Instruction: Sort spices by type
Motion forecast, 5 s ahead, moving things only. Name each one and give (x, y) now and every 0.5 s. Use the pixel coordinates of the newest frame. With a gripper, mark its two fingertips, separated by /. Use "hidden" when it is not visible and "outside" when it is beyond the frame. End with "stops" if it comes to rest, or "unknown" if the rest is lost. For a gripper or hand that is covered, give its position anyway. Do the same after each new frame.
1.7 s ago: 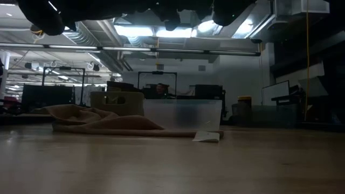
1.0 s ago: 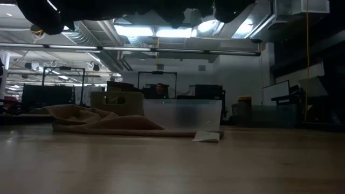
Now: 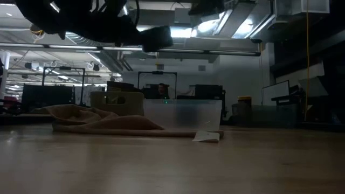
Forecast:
dark spice jar: (156, 39) (160, 53) (163, 67) (167, 80) (169, 93) (172, 106) (174, 113) (176, 115) stops
clear plastic bin: (182, 115) (182, 115) (182, 115) (180, 115) (175, 115) (169, 114) stops
olive basket with handle slots: (117, 106) (117, 106) (117, 106) (115, 106) (112, 106) (108, 106) stops
brown cloth with white tag: (115, 123) (115, 123) (115, 123) (112, 123) (107, 123) (102, 123) stops
robot's left gripper: (151, 40)/(154, 40) (155, 35)/(155, 34) (163, 56)/(162, 55) (157, 80)/(154, 80) (150, 92)/(148, 93) (148, 103)/(145, 104) (160, 101)/(157, 102) (169, 98)/(166, 100) (169, 80)/(167, 81) (151, 43)/(150, 38) (147, 47)/(145, 42)
robot's right gripper: outside/(188, 8) (192, 14)/(201, 23) (195, 14)/(200, 27) (206, 31)/(208, 41) (207, 24)/(210, 37) (208, 23)/(210, 37) (212, 25)/(213, 38) (218, 29)/(217, 42) (238, 34)/(236, 46) (326, 35)/(312, 50) outside

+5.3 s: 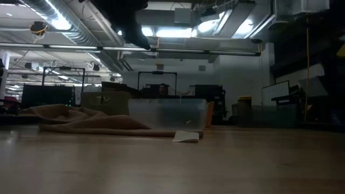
robot's left gripper: (148, 48)/(145, 43) (148, 48)/(146, 43) (148, 48)/(146, 43) (147, 42)/(145, 33) outside outside outside outside outside outside outside
robot's right gripper: outside outside outside (251, 48)/(253, 52) outside outside outside outside outside outside outside

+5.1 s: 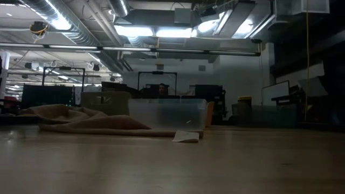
reddish spice jar: hidden hidden (177, 1) (154, 6) (132, 29) (113, 57) (94, 84) (96, 96) (96, 104) stops
robot's left gripper: outside outside outside outside (137, 18)/(137, 18) (103, 59)/(103, 59) (93, 86)/(93, 86) (93, 96)/(92, 96) (93, 94)/(90, 96) (99, 69)/(97, 70) (81, 29)/(81, 26)
robot's right gripper: outside outside outside outside (202, 0)/(203, 8) outside/(218, 7) outside/(223, 13) (231, 0)/(224, 15) (232, 1)/(225, 15) outside/(233, 8) (263, 0)/(256, 11)

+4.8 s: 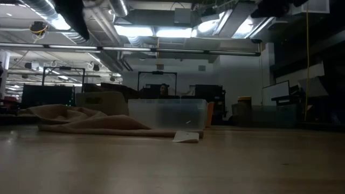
robot's left gripper: (89, 41)/(88, 40) (76, 23)/(76, 19) (91, 33)/(89, 26) (98, 45)/(93, 38) (98, 49)/(92, 42) (98, 48)/(92, 42) (90, 42)/(83, 35) (86, 42)/(79, 35) stops
robot's right gripper: outside/(250, 9) outside/(256, 7) outside (283, 23)/(273, 40) (290, 37)/(277, 54) (287, 37)/(274, 54) (287, 38)/(274, 55) (292, 35)/(276, 52) (291, 35)/(275, 51) (288, 37)/(274, 51) (284, 35)/(270, 49)

